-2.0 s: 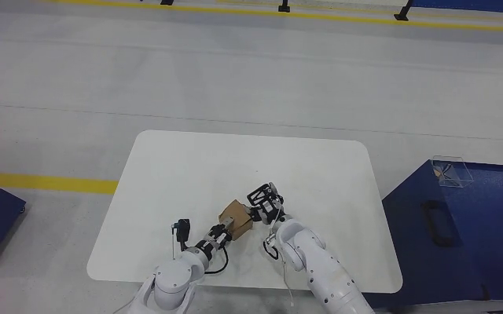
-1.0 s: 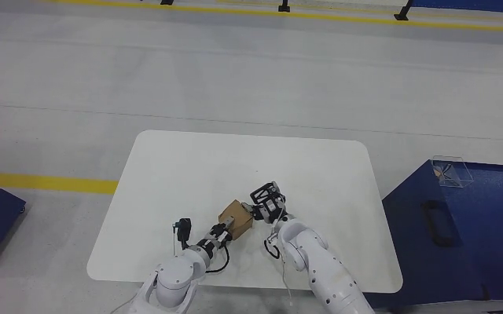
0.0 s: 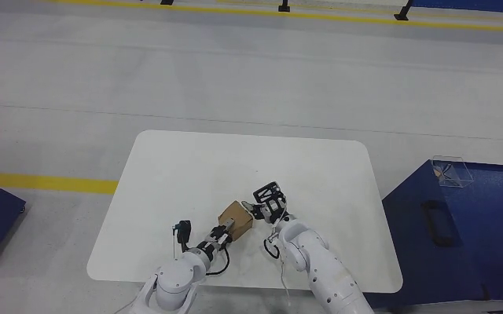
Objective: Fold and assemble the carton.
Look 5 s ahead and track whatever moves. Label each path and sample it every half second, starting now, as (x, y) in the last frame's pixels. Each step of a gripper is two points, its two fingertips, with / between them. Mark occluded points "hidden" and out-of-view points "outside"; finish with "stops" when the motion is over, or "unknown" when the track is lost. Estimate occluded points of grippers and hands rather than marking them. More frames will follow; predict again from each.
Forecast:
robot's left gripper: (227, 235)/(232, 219) (227, 235)/(232, 219) (227, 235)/(232, 219) (227, 235)/(232, 219) (227, 235)/(232, 219) (222, 231)/(228, 213) (213, 231)/(224, 208) (203, 209)/(239, 222) (211, 211)/(249, 230) (210, 210)/(247, 229) (221, 210)/(240, 219)
robot's right gripper: (241, 204)/(276, 184) (239, 208)/(273, 187) (238, 208)/(271, 186) (238, 205)/(272, 183) (235, 208)/(267, 186) (235, 208)/(267, 186) (237, 204)/(270, 183) (260, 191)/(297, 179) (260, 191)/(297, 179) (260, 191)/(297, 179) (269, 186)/(307, 177)

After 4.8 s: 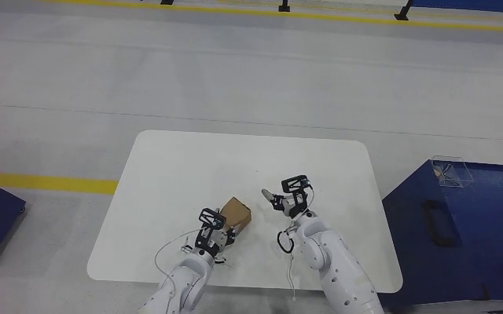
small brown cardboard carton: (235, 217) (244, 220) (257, 239) stops
robot's left gripper: (218, 211)/(242, 223) (228, 216)/(246, 220) (241, 244)/(252, 233) (221, 229)/(246, 216) (258, 225)/(283, 234) (270, 226)/(271, 226) (270, 223)/(270, 223) (262, 214)/(263, 214) (242, 213)/(277, 225) (239, 214)/(280, 229) (239, 214)/(280, 229)
robot's right gripper: (262, 191)/(298, 180) (288, 177)/(326, 175) (287, 182)/(323, 180) stops

